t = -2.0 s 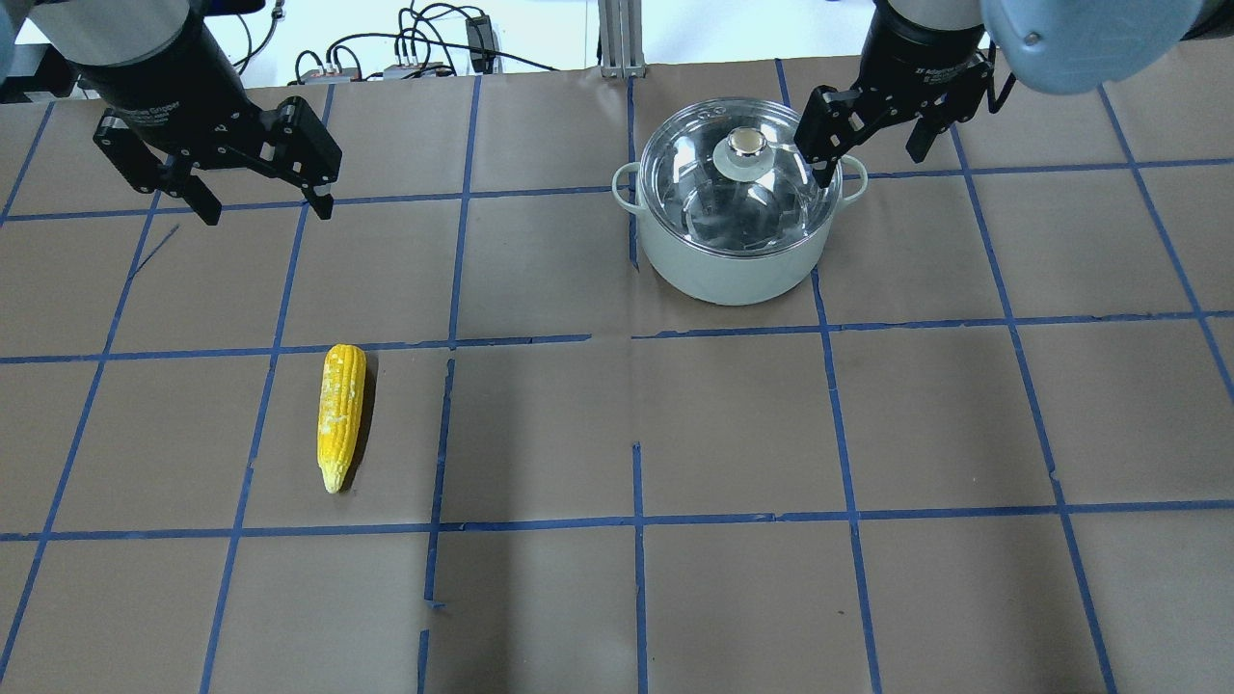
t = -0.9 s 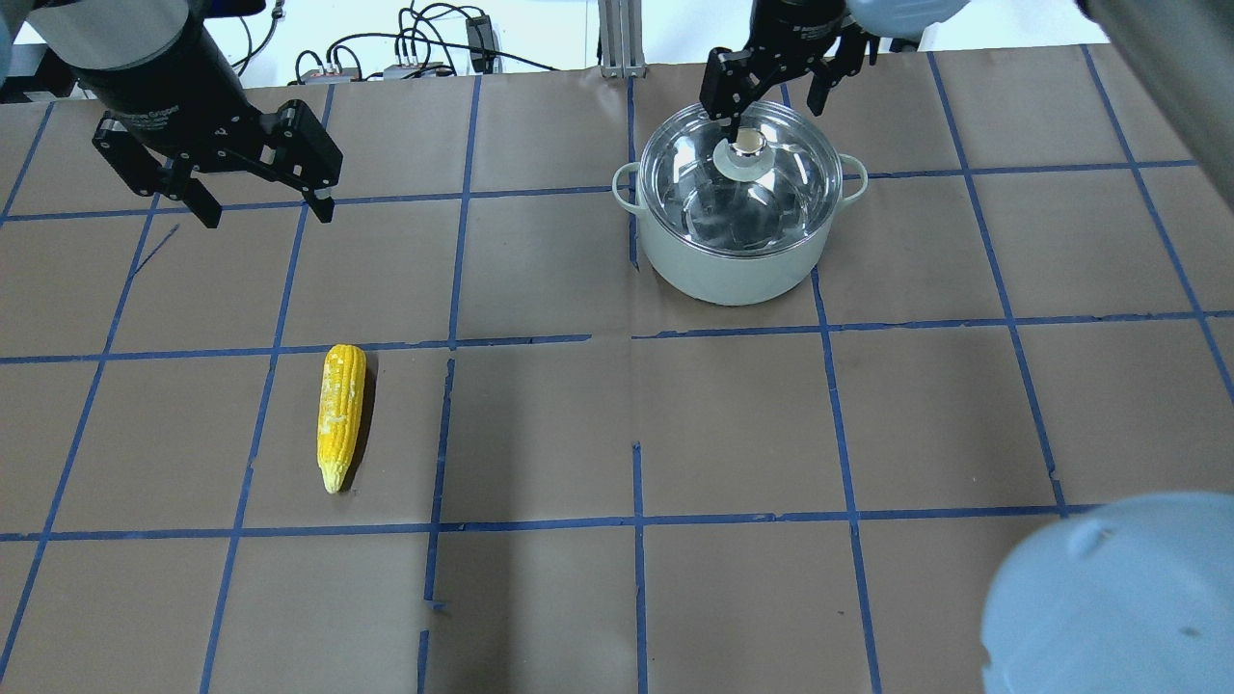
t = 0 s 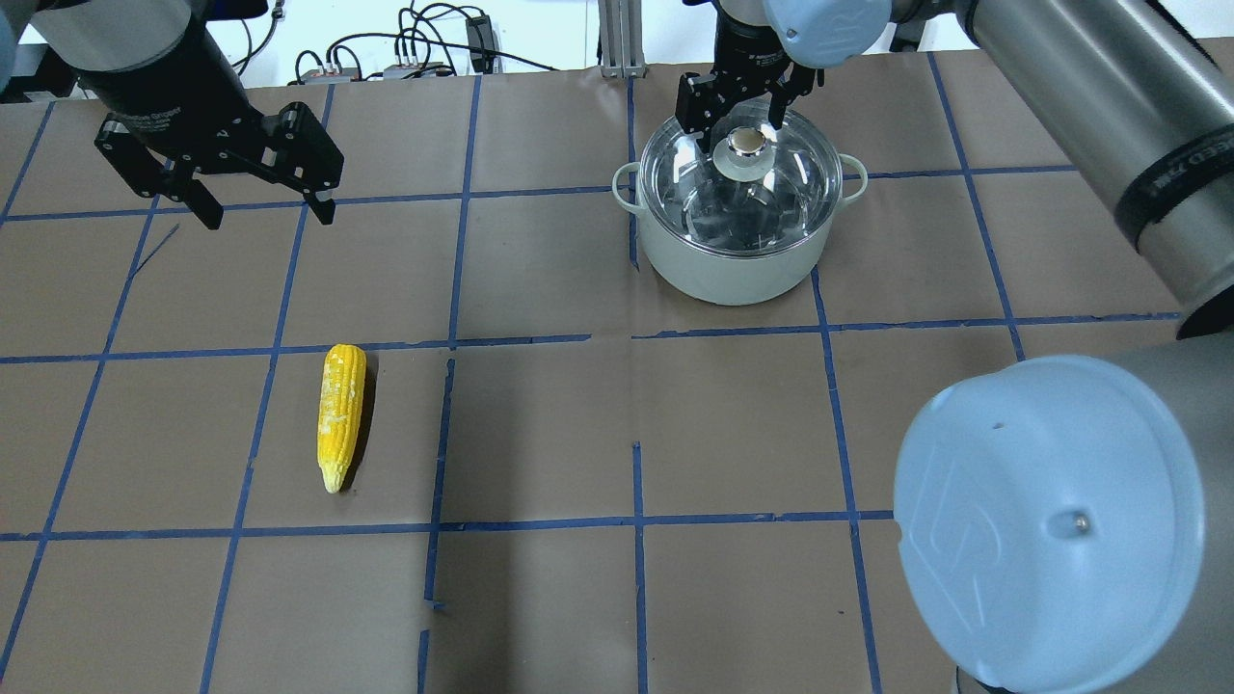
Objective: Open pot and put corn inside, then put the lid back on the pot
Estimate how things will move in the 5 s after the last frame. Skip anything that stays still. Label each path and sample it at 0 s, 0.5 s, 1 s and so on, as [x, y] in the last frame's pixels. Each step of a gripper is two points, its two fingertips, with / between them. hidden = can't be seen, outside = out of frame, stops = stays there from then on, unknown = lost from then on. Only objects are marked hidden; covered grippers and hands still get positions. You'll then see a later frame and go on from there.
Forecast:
glass pot lid: [738, 173] [739, 174] [764, 166] [820, 160] [861, 198] [902, 236] [909, 243] [901, 249] stops
yellow corn cob: [341, 414] [341, 414] [341, 414] [341, 414] [341, 414] [341, 414] [341, 414] [341, 414] [340, 403] [365, 340] [455, 248]
robot's left gripper: [222, 221]/[326, 216] [223, 222]/[327, 217] [223, 221]/[326, 217] [219, 227]/[323, 224] [209, 277]/[302, 276] [251, 348]/[328, 346] [293, 385]/[361, 387] [312, 396]/[373, 398] [330, 388]/[359, 389] [352, 317]/[382, 317] [445, 218]/[466, 217]
robot's right gripper: [704, 149]/[770, 129] [714, 158]/[761, 144] [733, 150]/[772, 139] [817, 118]/[864, 108] [862, 178]/[912, 168] [890, 227]/[939, 214] [886, 216]/[934, 203] [878, 227]/[926, 215] stops

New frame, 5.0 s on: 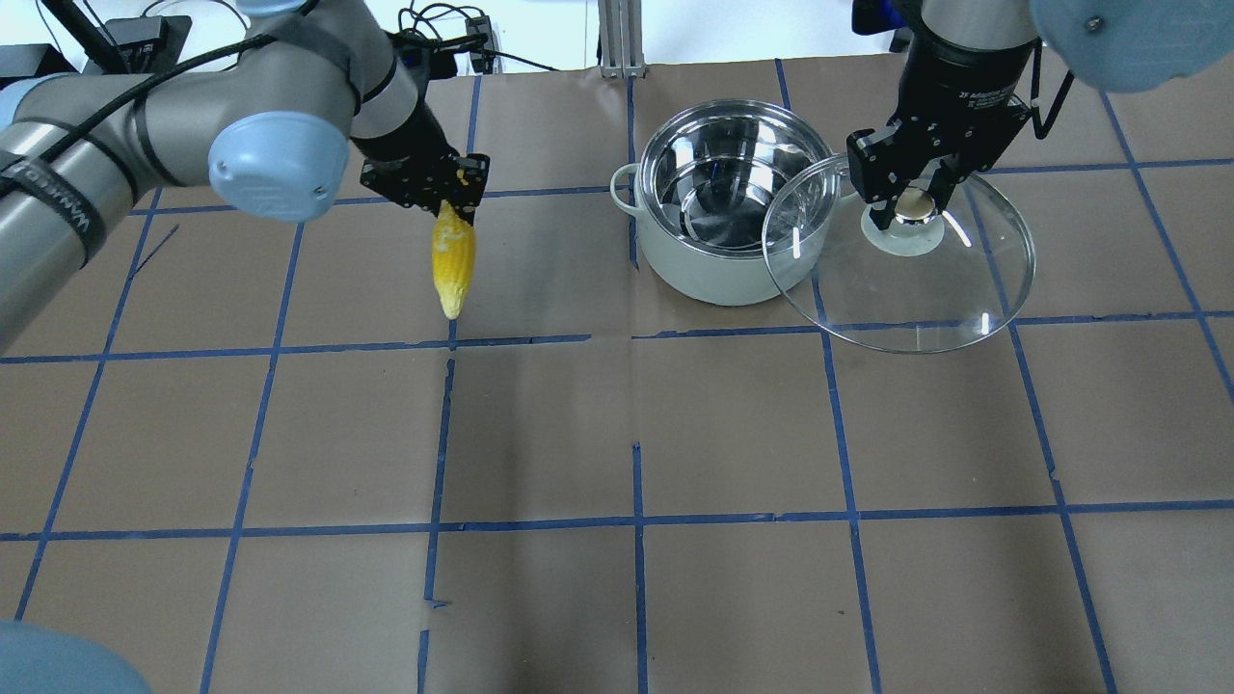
glass pot lid: [898, 251] [894, 252] [891, 250] [891, 248] [891, 246] [891, 245] [891, 244] [865, 230] [789, 211] [757, 192] [735, 179]
yellow corn cob: [453, 249] [582, 185] [667, 158] [703, 165] [723, 185] [754, 199] stops
robot's left gripper: [443, 220]/[464, 219] [577, 151]/[596, 151] [660, 122]/[679, 121] [685, 131]/[711, 130] [650, 130]/[720, 127] [543, 120]/[615, 120] [382, 162]/[463, 160] [278, 194]/[374, 192] stops
robot's right gripper: [877, 225]/[925, 213] [872, 227]/[921, 215] [870, 224]/[918, 212] [870, 222]/[918, 211] [870, 221]/[918, 210] [871, 220]/[919, 208] [871, 218]/[920, 206] [840, 201]/[888, 190] [740, 186]/[781, 174] [716, 181]/[753, 169] [716, 161]/[754, 150]

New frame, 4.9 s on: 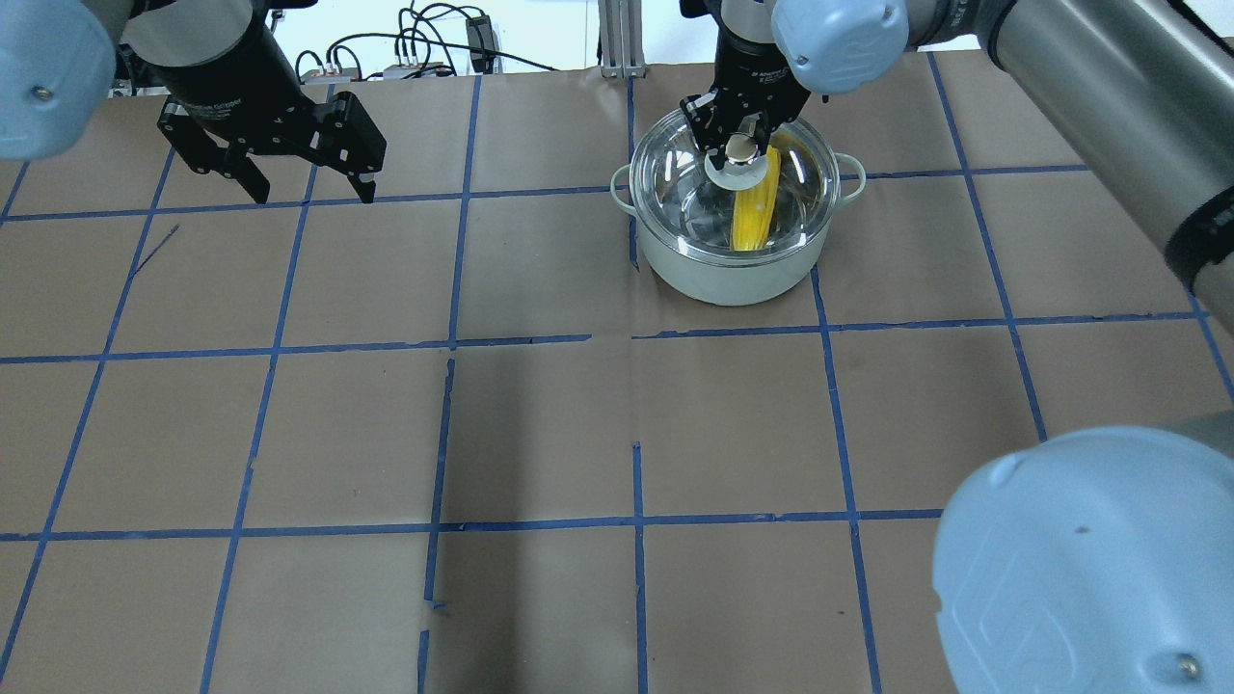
robot's right gripper: [716, 166]/[754, 154] [717, 161]/[754, 149] [718, 163]/[754, 151] [726, 162]/[763, 150] [731, 161]/[767, 149] [724, 160]/[760, 149] [722, 161]/[759, 150] [712, 152]/[767, 135] [705, 150]/[773, 129] [722, 149]/[789, 128] [728, 146]/[796, 125]

